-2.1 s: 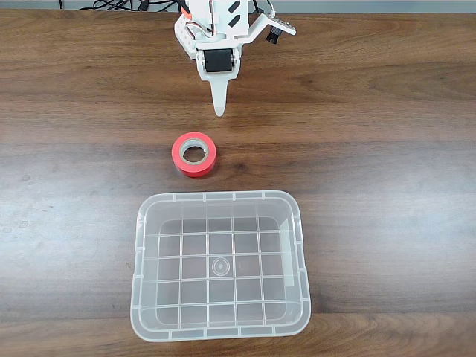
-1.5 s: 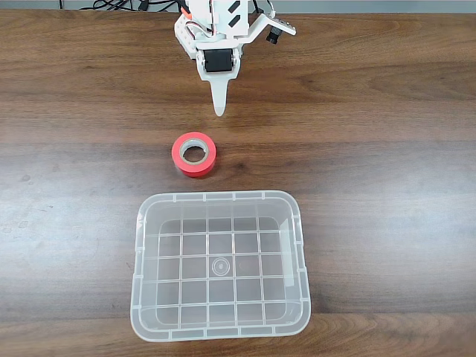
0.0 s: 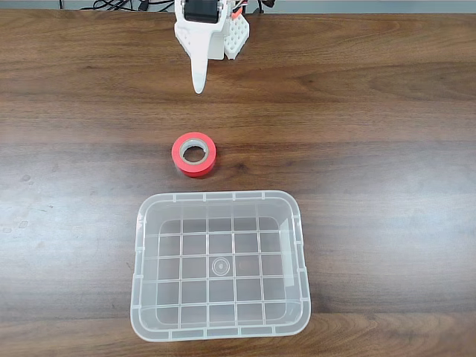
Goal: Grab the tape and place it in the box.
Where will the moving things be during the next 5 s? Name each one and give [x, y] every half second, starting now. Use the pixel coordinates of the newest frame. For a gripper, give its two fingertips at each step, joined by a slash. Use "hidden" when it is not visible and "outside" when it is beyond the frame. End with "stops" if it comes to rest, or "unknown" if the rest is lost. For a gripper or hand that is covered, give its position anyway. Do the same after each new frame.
red tape roll: [194, 154] [194, 154] [194, 154] [194, 154] [194, 154] [191, 148] [190, 142] [191, 120] [195, 118] [212, 187] [230, 255]
gripper: [198, 94]/[198, 94] [182, 104]/[182, 104] [182, 144]/[182, 144] [187, 144]/[189, 131] [189, 147]/[190, 131] [191, 147]/[191, 143] [191, 147]/[191, 143] [195, 120]/[195, 117] [202, 109]/[201, 106] [232, 193]/[231, 189] [235, 259]/[234, 254]

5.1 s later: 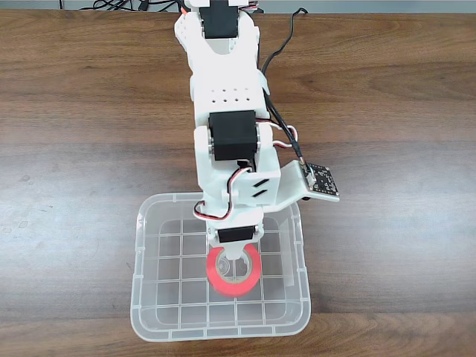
gripper: [235, 261]/[234, 254] [235, 264]/[233, 249] [234, 241]/[233, 236] [231, 147]/[231, 147] [222, 79]/[222, 79] [219, 118]/[219, 118] [220, 127]/[220, 127] stops

